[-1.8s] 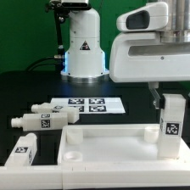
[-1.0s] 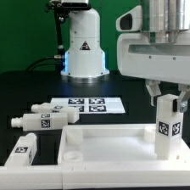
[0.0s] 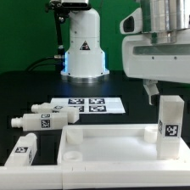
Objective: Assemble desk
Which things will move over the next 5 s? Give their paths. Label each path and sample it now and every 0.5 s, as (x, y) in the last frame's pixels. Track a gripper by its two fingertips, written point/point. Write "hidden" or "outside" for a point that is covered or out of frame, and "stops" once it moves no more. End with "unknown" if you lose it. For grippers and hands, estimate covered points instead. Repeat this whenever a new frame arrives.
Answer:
white desk leg: (170, 129) (170, 129) (169, 129) (169, 129) (167, 129) (164, 128) (161, 128) stops
white desk top: (119, 148) (119, 148) (119, 148) (119, 148) (114, 144) (111, 143) (112, 145) stops
gripper: (161, 105)/(187, 111) (155, 108)/outside (156, 110)/(188, 110) (165, 107)/(179, 111) (168, 107)/(174, 111) (172, 107)/(173, 112) (174, 91)/(188, 97) (172, 88)/(188, 93) (161, 87)/(182, 91) (133, 88)/(164, 89) (80, 94)/(120, 92)

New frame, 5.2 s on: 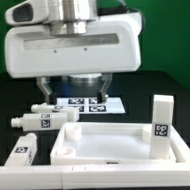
white desk leg: (21, 154) (21, 154) (21, 154) (21, 154) (20, 154) (21, 141) (51, 113) (80, 101) (103, 96) (109, 96) (118, 98)
gripper: (57, 104)/(97, 102) (38, 112)/(78, 109) (1, 131)/(38, 129) (1, 145)/(36, 143) (11, 151)/(33, 151) (19, 136)/(34, 135) (54, 105)/(69, 104) (72, 100)/(86, 100) (95, 95)/(108, 94) (106, 94)/(118, 94) (115, 95)/(126, 96)

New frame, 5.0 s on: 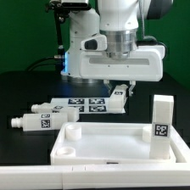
white desk leg: (118, 98) (115, 108) (125, 108) (124, 108) (124, 108) (124, 108) (124, 108) (124, 108) (124, 108) (123, 108) (114, 92)
gripper: (115, 95)/(126, 96) (113, 105)/(123, 106) (122, 105)/(132, 106) (113, 97)/(137, 98) (112, 99)/(139, 99) (110, 104)/(137, 103) (110, 104)/(137, 106) (108, 107)/(133, 111) (109, 108)/(133, 114) (116, 110)/(126, 113) (104, 91)/(115, 92)

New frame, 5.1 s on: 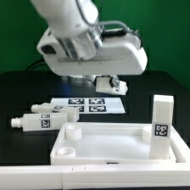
white desk leg: (112, 86) (108, 78) (102, 80) (83, 86) (67, 94) (60, 106) (61, 116) (63, 119) (65, 121) (66, 123) (65, 123)
gripper: (101, 87)/(113, 87) (98, 79)/(111, 78) (93, 67)/(108, 65) (62, 61)/(79, 60) (54, 73)/(72, 73) (50, 81)/(67, 81) (53, 92)/(70, 93) (54, 96)/(71, 97) (56, 101)/(73, 102) (54, 102)/(84, 103) (46, 106)/(84, 104)

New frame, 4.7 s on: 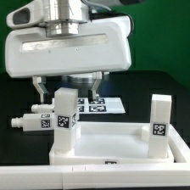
white desk leg: (159, 127) (159, 127) (162, 126) (162, 119) stops
white desk leg: (66, 123) (65, 123) (66, 123) (72, 125) (72, 126) (73, 126) (73, 126) (71, 127) (70, 127) (72, 128) (74, 128)
gripper: (50, 103)/(88, 102) (45, 106)/(82, 105) (56, 106)/(71, 106) (69, 109)/(74, 113) (70, 108)/(71, 115) (60, 108)/(87, 112) (51, 110)/(91, 108) (63, 108)/(78, 110) (69, 108)/(69, 113) (68, 107)/(80, 114) (56, 109)/(91, 112)

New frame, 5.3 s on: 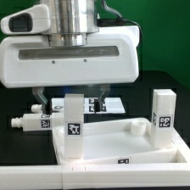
gripper: (52, 113)/(93, 111) (63, 113)/(80, 113) (63, 111)/(72, 115) (65, 110)/(64, 115) (72, 109)/(66, 118) (75, 111)/(94, 120) (61, 111)/(90, 114) (69, 110)/(77, 114) (75, 111)/(71, 116) (78, 111)/(64, 116) (80, 109)/(68, 121)

